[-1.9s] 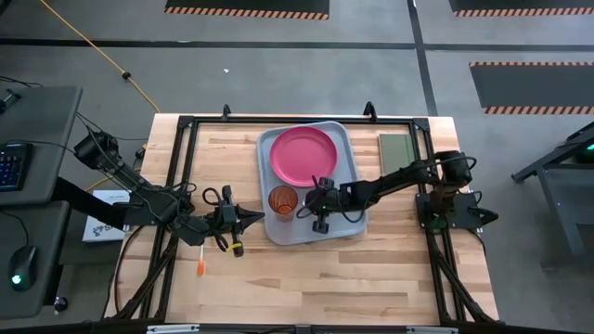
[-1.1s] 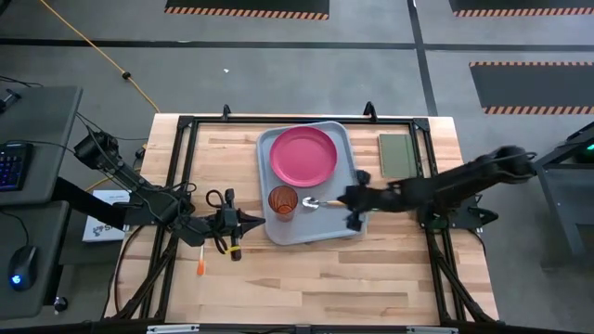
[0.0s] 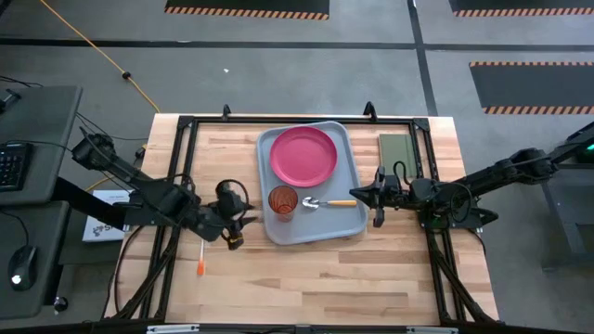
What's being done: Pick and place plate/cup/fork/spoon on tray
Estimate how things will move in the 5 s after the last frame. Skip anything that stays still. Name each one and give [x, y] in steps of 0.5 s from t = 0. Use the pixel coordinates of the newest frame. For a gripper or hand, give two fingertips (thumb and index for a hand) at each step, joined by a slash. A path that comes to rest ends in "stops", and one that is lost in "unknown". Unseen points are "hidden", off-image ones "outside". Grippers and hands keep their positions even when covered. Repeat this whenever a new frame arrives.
orange-handled fork: [202, 250] [202, 250] [202, 250] [202, 250] [221, 253] [244, 251] [285, 223] [326, 196] [332, 181] [339, 170] [349, 161]
robot's left gripper: [255, 208]/[258, 217] [208, 234]/[218, 242] [199, 241]/[210, 246] [201, 239]/[202, 240] [211, 242]/[212, 242] [253, 263]/[253, 263] [313, 234]/[313, 234] [323, 184]/[323, 184] [329, 184]/[329, 184] [327, 174]/[329, 178] [310, 164]/[315, 177]
robot's right gripper: [350, 192]/[350, 192] [349, 193]/[349, 193] [349, 193]/[349, 193] [349, 193]/[349, 193] [349, 193]/[349, 193] [351, 203]/[350, 203] [348, 214]/[345, 203] [333, 198]/[336, 183] [335, 177]/[341, 166] [340, 168]/[340, 168] [353, 163]/[353, 163]

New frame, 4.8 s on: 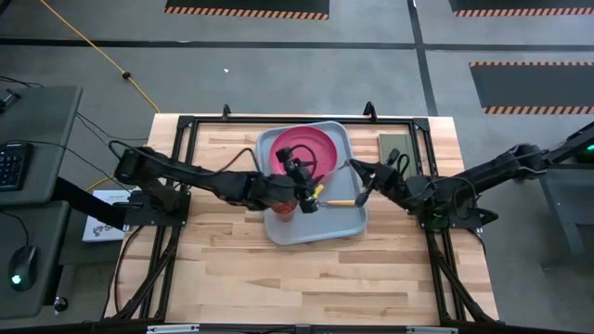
orange-handled fork: [349, 161] hidden hidden [334, 210] [335, 211] [335, 211] [335, 211] [335, 211] [333, 213] [334, 220] [335, 225]
robot's left gripper: [318, 161]/[323, 173] [295, 179]/[297, 195] [286, 195]/[287, 212] [261, 199]/[261, 217] [263, 202]/[263, 219] [263, 203]/[263, 220] [263, 203]/[263, 220] [263, 203]/[263, 220] [261, 203]/[261, 220] [253, 206]/[252, 223] [252, 204]/[252, 221]
robot's right gripper: [351, 160]/[351, 160] [347, 182]/[347, 182] [325, 203]/[325, 203] [326, 206]/[326, 206] [325, 209]/[325, 209] [324, 209]/[324, 209] [324, 209]/[324, 209] [324, 210]/[324, 210] [323, 212]/[323, 212] [319, 221]/[319, 221] [319, 223]/[319, 223]

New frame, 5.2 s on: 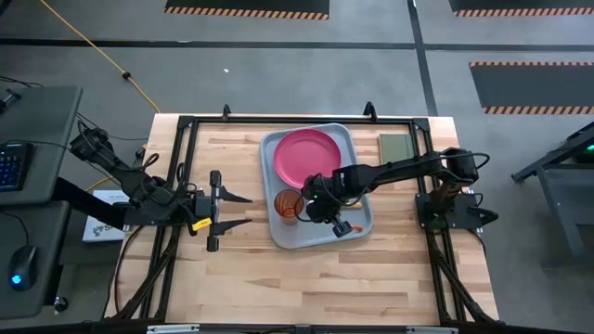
robot's left gripper: [252, 203]/[252, 220] [252, 203]/[252, 220] [252, 203]/[252, 219] [258, 196]/[258, 212] [260, 177]/[261, 191] [250, 169]/[251, 180] [243, 166]/[243, 173] [242, 180]/[242, 180] [242, 186]/[242, 186] [240, 187]/[240, 187] [241, 191]/[241, 191]
robot's right gripper: [319, 223]/[319, 223] [320, 224]/[318, 221] [339, 221]/[337, 217] [360, 221]/[359, 216] [364, 199]/[363, 194] [366, 197]/[365, 192] [365, 195]/[364, 189] [367, 196]/[366, 191] [377, 188]/[377, 187] [368, 191]/[368, 191] [375, 192]/[375, 192]

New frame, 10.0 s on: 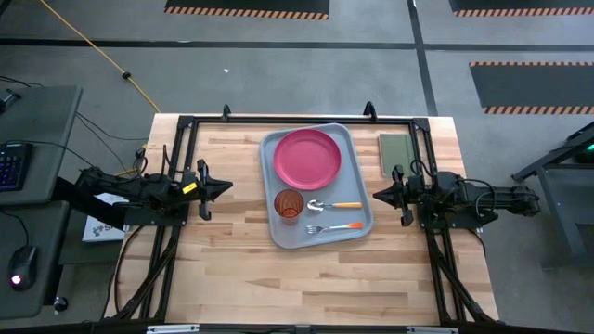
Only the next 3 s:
human hand: outside outside outside outside outside [0, 273]/[8, 261] [0, 264]/[14, 250]

